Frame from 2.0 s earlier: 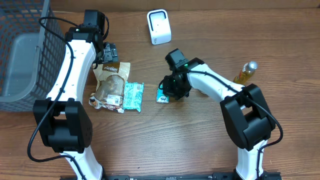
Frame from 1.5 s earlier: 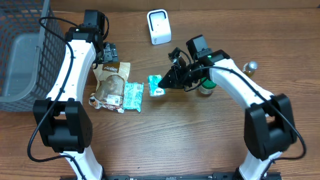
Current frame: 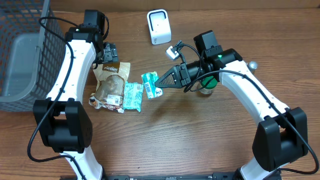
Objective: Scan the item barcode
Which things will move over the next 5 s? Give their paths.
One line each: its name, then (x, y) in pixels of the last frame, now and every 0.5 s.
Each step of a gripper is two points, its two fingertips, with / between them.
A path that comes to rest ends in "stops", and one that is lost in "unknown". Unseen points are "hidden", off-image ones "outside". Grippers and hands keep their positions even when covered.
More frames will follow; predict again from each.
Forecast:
small teal Kleenex tissue pack: (151, 85) (151, 85) (151, 85) (151, 85) (151, 85) (151, 85) (151, 85) (152, 86) (152, 87) (155, 88) (165, 86)
robot's right gripper: (157, 85)/(157, 85) (157, 85)/(157, 85) (157, 85)/(157, 85) (157, 85)/(157, 85) (157, 85)/(157, 85) (157, 85)/(157, 85) (157, 85)/(157, 85) (157, 85)/(157, 85) (158, 89)/(158, 89) (159, 89)/(159, 89) (167, 87)/(167, 87)

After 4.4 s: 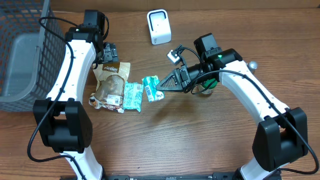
small teal Kleenex tissue pack: (153, 89) (163, 87) (168, 85) (168, 83) (167, 82) (166, 82) (166, 83) (167, 73) (171, 35) hidden hidden
robot's right gripper: (158, 89)/(158, 89) (164, 88)/(164, 88) (173, 85)/(173, 85) (171, 83)/(171, 83) (170, 82)/(170, 82) (169, 83)/(169, 83) (169, 83)/(169, 83) (169, 77)/(169, 77) (177, 32)/(177, 32) (166, 19)/(166, 19) (163, 20)/(163, 20)

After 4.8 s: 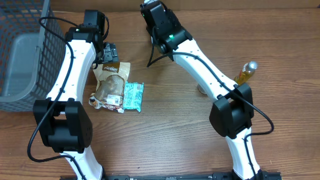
small teal Kleenex tissue pack: hidden hidden hidden hidden hidden hidden (186, 58) (197, 77) (211, 83) stops
jar with green lid: (207, 83) hidden (207, 83) (207, 83) (207, 83) (207, 83) (207, 83) (213, 85) (224, 87) stops
robot's right gripper: (164, 20)/(164, 20) (160, 19)/(160, 19) (169, 16)/(169, 16) (167, 13)/(167, 13) (167, 18)/(167, 18) (168, 22)/(168, 22) (190, 56)/(190, 56) (197, 77)/(197, 77) (218, 81)/(218, 81) (212, 79)/(213, 79) (206, 80)/(215, 81)

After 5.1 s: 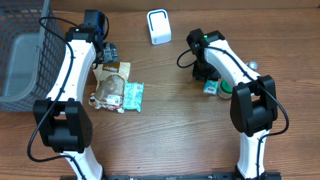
robot's right gripper: (203, 80)/(212, 80) (172, 79)/(180, 82) (141, 92)/(150, 93) (133, 96)/(143, 96) (130, 95)/(147, 96) (126, 94)/(149, 95) (127, 94)/(149, 95) (129, 96)/(148, 97) (131, 97)/(145, 98) (135, 101)/(147, 103) (135, 100)/(145, 102)

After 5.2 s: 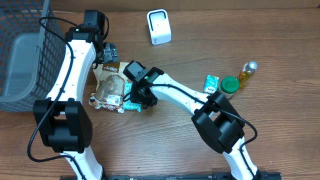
flat teal wipes packet: (133, 96) (133, 96) (134, 97) (142, 93) (155, 87) (155, 87) (155, 87) (155, 87) (156, 87) (156, 88) (156, 96)
robot's right gripper: (135, 101)/(144, 102) (135, 100)/(143, 102) (137, 101)/(143, 102) (147, 101)/(152, 102) (167, 81)/(176, 82) (154, 79)/(158, 80) (154, 73)/(156, 73) (159, 70)/(159, 70) (164, 71)/(164, 71) (154, 81)/(155, 81) (151, 91)/(152, 91)

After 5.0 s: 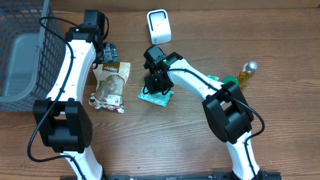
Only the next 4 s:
robot's right gripper: (151, 91)/(152, 91) (145, 89)/(148, 88) (143, 93)/(148, 90) (137, 90)/(151, 85) (157, 91)/(177, 93) (156, 93)/(178, 97) (154, 91)/(170, 95) (154, 91)/(168, 95) (160, 90)/(178, 95)

